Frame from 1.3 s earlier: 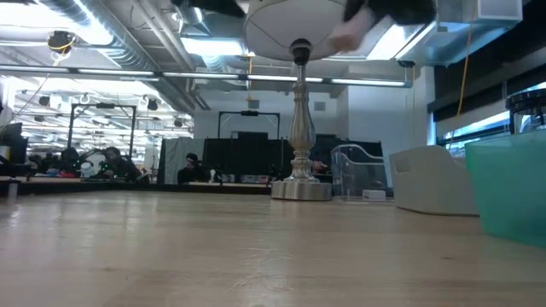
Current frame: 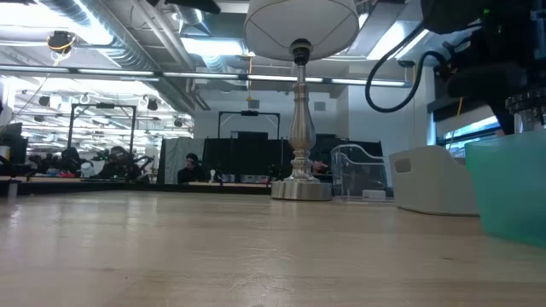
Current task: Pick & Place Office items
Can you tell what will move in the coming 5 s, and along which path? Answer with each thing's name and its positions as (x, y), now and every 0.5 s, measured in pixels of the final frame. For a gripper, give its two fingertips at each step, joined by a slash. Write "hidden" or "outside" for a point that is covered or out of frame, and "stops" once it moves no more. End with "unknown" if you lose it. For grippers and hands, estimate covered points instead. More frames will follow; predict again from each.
robot's left gripper: (220, 12)/outside (225, 6)/outside outside outside outside outside outside outside outside (151, 46)/(169, 32) (143, 78)/(158, 58)
robot's right gripper: (517, 141)/(527, 136) (507, 145)/(521, 137) (499, 127)/(508, 118) (420, 10)/(418, 12) outside outside (445, 13)/(438, 35) (431, 64)/(431, 82) (420, 85)/(421, 104) (418, 94)/(423, 107) (416, 95)/(420, 108)

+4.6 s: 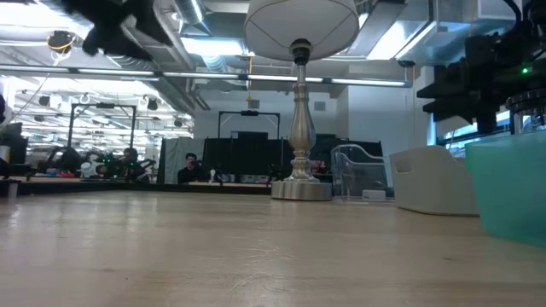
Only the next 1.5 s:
robot's left gripper: (153, 55)/(172, 42) (142, 73)/(156, 52) (141, 103)/(156, 85) (111, 122)/(135, 112)

